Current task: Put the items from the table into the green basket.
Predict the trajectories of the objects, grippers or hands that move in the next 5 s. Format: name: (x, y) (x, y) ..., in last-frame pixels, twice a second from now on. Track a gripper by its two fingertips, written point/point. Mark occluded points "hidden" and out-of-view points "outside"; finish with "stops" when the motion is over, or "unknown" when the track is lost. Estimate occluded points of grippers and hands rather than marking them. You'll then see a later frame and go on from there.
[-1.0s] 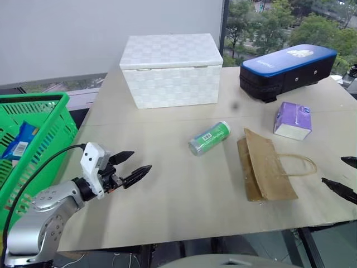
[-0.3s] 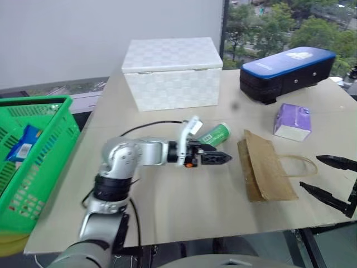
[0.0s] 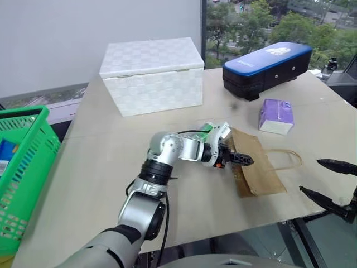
brown paper bag: (257, 164) (252, 159) (168, 106) (132, 122) (130, 133) (124, 134) (142, 129) (160, 124) (144, 132) (109, 147) (74, 161)
clear bottle with green label: (197, 140) (184, 141) (191, 141) (215, 139) (215, 140) (178, 134) (107, 120) (35, 106) hidden hidden hidden
purple tissue pack: (276, 116) (258, 111) (269, 113) (301, 124) (299, 124) (288, 121) hidden hidden hidden hidden (250, 102)
left gripper: (254, 162)/(240, 155) (244, 159)/(240, 156) (157, 103)/(153, 102) (134, 120)/(125, 117) (182, 140)/(167, 131) (186, 144)/(174, 132) (120, 124)/(107, 119) (53, 103)/(40, 105) (96, 101)/(76, 102) (182, 109)/(162, 105) (268, 118)/(249, 107)
right gripper: (299, 187)/(317, 161) (297, 188)/(316, 162) (277, 171)/(293, 145) (265, 164)/(278, 139) (267, 169)/(281, 143) (264, 171)/(278, 144) (246, 155)/(258, 124) (228, 139)/(237, 104) (245, 137)/(259, 108) (280, 141)/(304, 122) (315, 145)/(348, 136)

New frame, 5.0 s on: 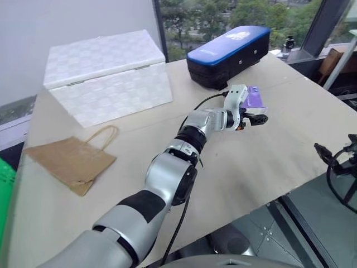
brown paper bag: (74, 161) (87, 152) (111, 135) (129, 124) (131, 126) (129, 127) (127, 128) (114, 137) (123, 137) (149, 129) (174, 123)
purple tissue pack: (250, 102) (265, 106) (291, 113) (306, 120) (287, 129) (249, 152) (210, 174) (211, 176) (131, 74) hidden hidden
left gripper: (268, 118)/(249, 107) (255, 120)/(236, 108) (237, 127)/(220, 111) (225, 131)/(208, 114) (219, 133)/(202, 122) (209, 148)/(194, 137) (199, 163)/(186, 153) (204, 171)/(199, 167) (125, 82)/(119, 81) (98, 82)/(83, 80) (124, 94)/(97, 87)
right gripper: (315, 145)/(348, 136) (310, 128)/(335, 123) (303, 121)/(318, 117) (300, 119)/(307, 116) (289, 127)/(296, 121) (267, 157)/(275, 139) (244, 187)/(253, 156) (250, 190)/(262, 157) (225, 151)/(237, 116) (222, 143)/(232, 111) (226, 142)/(237, 114)

